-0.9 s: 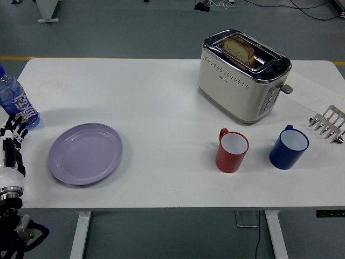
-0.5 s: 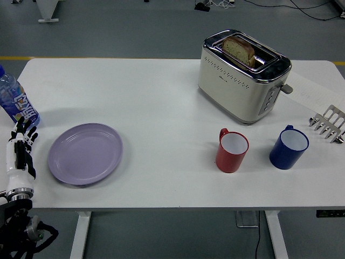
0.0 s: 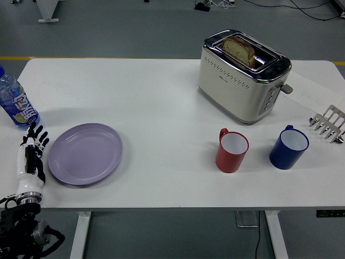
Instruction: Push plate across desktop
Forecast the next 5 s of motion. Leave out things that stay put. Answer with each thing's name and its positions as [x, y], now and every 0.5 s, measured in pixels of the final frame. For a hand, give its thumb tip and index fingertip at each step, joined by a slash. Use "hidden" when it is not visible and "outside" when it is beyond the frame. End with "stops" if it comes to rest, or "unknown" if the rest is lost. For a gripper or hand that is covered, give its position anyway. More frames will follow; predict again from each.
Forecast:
purple plate: [85, 154] [87, 154] [100, 153] [117, 154] [126, 155] [135, 157] [142, 159] [149, 162] [156, 166] [163, 169] [169, 172]
black and white robot hand: [25, 138]/[34, 123] [35, 139]/[45, 124] [49, 138]/[60, 123] [65, 133]/[76, 119] [75, 133]/[86, 118] [85, 134]/[97, 120] [92, 134]/[105, 120] [100, 137]/[114, 124] [108, 140]/[122, 127] [115, 139]/[130, 126] [122, 139]/[136, 126]

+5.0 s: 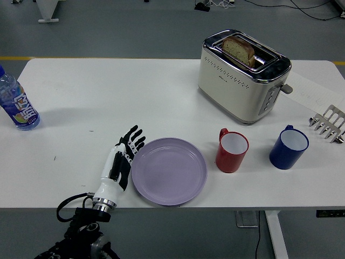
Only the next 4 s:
black and white robot hand: [122, 139]/[136, 126] [112, 133]/[126, 121] [60, 106]/[76, 101] [23, 108]/[40, 106] [4, 108]/[22, 106] [0, 108]/[15, 105] [0, 110]/[16, 106] [0, 111]/[18, 108] [0, 113]/[19, 109]

